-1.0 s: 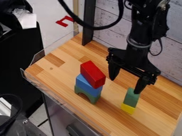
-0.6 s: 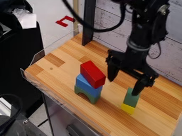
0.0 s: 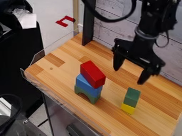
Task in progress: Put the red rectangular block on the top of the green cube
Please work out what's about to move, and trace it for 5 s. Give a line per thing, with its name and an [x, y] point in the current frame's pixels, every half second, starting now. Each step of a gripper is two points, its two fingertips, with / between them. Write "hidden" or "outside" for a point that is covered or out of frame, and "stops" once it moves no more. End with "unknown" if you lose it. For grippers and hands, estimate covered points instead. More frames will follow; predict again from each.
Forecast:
red rectangular block: [93, 74] [93, 74] [93, 74] [95, 74] [97, 71] [102, 65] [119, 69] [137, 83] [136, 92] [135, 95] [134, 94]
black robot gripper: [116, 70]/[140, 84] [91, 65]/[117, 72] [88, 73]/[112, 72] [89, 79]/[108, 74] [90, 78]/[106, 74] [93, 72]/[111, 71] [109, 74]/[128, 77] [126, 87]/[145, 93] [125, 95]/[145, 102] [124, 98]/[143, 105] [123, 97]/[142, 104]

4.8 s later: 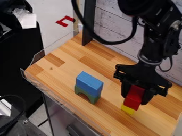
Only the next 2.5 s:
red rectangular block: [135, 95] [133, 94] [131, 91] stops
black robot gripper: [124, 97]/[143, 105] [122, 96]/[141, 103] [121, 95]/[139, 101] [118, 91]/[141, 98] [113, 82]/[140, 89] [109, 72]/[139, 81]

